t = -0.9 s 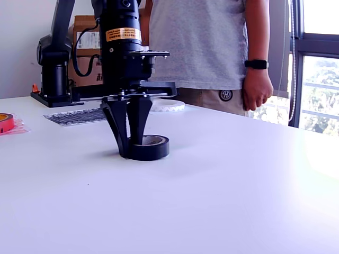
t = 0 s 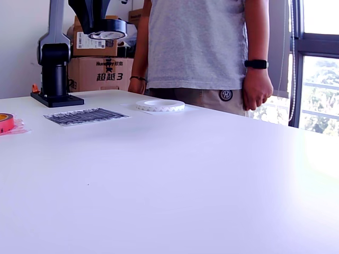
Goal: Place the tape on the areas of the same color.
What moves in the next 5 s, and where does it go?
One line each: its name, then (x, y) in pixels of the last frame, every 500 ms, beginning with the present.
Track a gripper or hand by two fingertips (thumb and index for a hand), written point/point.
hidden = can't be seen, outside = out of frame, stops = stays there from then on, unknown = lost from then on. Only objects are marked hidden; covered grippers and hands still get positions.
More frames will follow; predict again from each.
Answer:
black tape roll: (108, 30) (90, 52) (86, 98) (85, 104) (85, 107) (84, 109) (83, 111) stops
black robot gripper: (88, 34)/(95, 33) (75, 56)/(83, 55) (73, 101)/(79, 101) (72, 107)/(79, 106) (72, 111)/(79, 110) (71, 104)/(79, 104) (70, 90)/(81, 92) (68, 77)/(83, 79) (86, 29)/(97, 34) (76, 12)/(88, 14) outside
human hand on the left: (136, 101)/(131, 105) (136, 101)/(131, 105) (136, 101)/(131, 105) (136, 101)/(131, 105) (136, 101)/(131, 105) (147, 101)/(142, 105) (165, 102)/(159, 104) (184, 102)/(176, 104) (202, 106)/(194, 107) (199, 105)/(190, 106) (163, 59)/(151, 78)
human hand on the right: (246, 109)/(253, 110) (247, 109)/(255, 109) (246, 110)/(253, 110) (243, 110)/(250, 111) (244, 110)/(252, 110) (262, 115)/(269, 116) (290, 124)/(298, 126) (318, 132)/(327, 136) (324, 139)/(332, 144) (324, 140)/(333, 146) (320, 140)/(328, 147)

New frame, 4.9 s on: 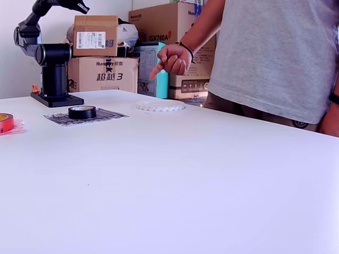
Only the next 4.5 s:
black robot gripper: outside outside outside outside (76, 1)/(87, 6) (77, 8)/(89, 14) (76, 14)/(88, 21) (76, 20)/(87, 28) (75, 22)/(87, 30) (76, 23)/(87, 31)
human hand on the left: (163, 59)/(151, 78) outside (202, 108)/(197, 110) stops

